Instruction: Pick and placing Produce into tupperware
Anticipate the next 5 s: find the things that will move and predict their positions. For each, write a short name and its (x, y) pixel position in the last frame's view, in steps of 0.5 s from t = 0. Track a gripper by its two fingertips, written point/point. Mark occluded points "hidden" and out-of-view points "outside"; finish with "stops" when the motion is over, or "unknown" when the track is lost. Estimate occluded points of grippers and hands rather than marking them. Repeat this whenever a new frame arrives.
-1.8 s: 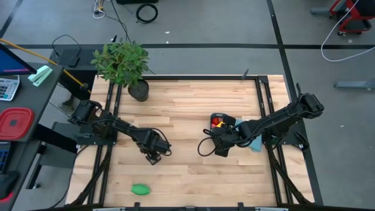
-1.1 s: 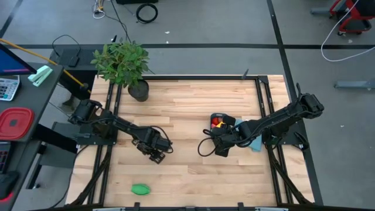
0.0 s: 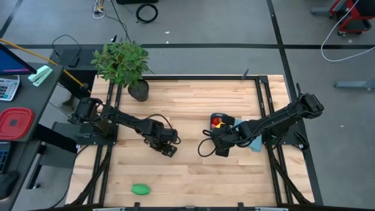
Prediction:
yellow toy fruit with green top: hidden (161, 143) (161, 143) hidden (161, 143) (161, 143) (160, 143) (160, 143) hidden (212, 116) (219, 121)
robot's left gripper: (162, 152)/(167, 155) (175, 157)/(179, 159) (183, 141)/(185, 145) (160, 142)/(159, 148) (159, 138)/(159, 147) (163, 136)/(163, 145) (163, 139)/(162, 148) (164, 140)/(164, 147) (194, 128)/(195, 136) (215, 112)/(216, 120) (221, 119)/(223, 127)
robot's right gripper: (215, 138)/(217, 131) (215, 138)/(217, 131) (215, 138)/(217, 131) (215, 137)/(217, 130) (215, 137)/(216, 130) (215, 137)/(216, 130) (215, 136)/(216, 130) (214, 136)/(216, 129) (229, 123)/(231, 116) (243, 101)/(249, 96) (242, 100)/(248, 95)

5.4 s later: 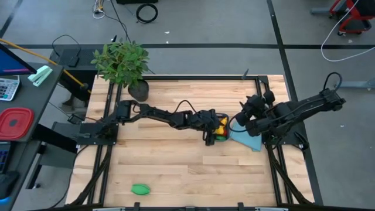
robot's left gripper: (224, 125)/(224, 134) (226, 126)/(227, 136) (210, 140)/(210, 149) (175, 174)/(175, 182) (144, 184)/(145, 192) (139, 187)/(141, 198) (139, 183)/(140, 194) (140, 182)/(141, 192) (142, 178)/(144, 187) (164, 161)/(164, 170) (205, 112)/(206, 121)
robot's right gripper: (240, 102)/(246, 97) (239, 103)/(245, 98) (235, 112)/(241, 106) (213, 129)/(217, 122) (210, 130)/(214, 124) (210, 131)/(214, 124) (210, 130)/(214, 123) (210, 130)/(214, 123) (210, 130)/(214, 123) (220, 117)/(224, 110) (241, 102)/(245, 96)

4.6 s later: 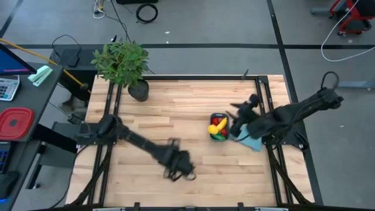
robot's left gripper: (174, 153)/(173, 163) (211, 107)/(212, 116) (220, 114)/(220, 123) (222, 117)/(222, 126) (232, 109)/(233, 118) (202, 85)/(204, 95) (129, 80)/(132, 88) (96, 79)/(99, 85) (122, 96)/(125, 101) (132, 103)/(134, 109) (141, 109)/(143, 115)
robot's right gripper: (225, 111)/(230, 105) (242, 102)/(246, 95) (240, 103)/(244, 97) (238, 105)/(242, 99) (236, 109)/(240, 103) (241, 113)/(244, 106) (261, 98)/(263, 91) (258, 99)/(261, 94) (252, 103)/(255, 97) (239, 113)/(243, 108) (238, 115)/(242, 110)

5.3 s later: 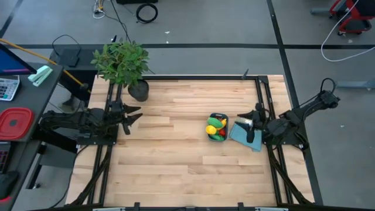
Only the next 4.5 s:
robot's right gripper: (235, 121)/(237, 115) (230, 136)/(230, 129) (230, 130)/(230, 124) (232, 126)/(232, 120) stops

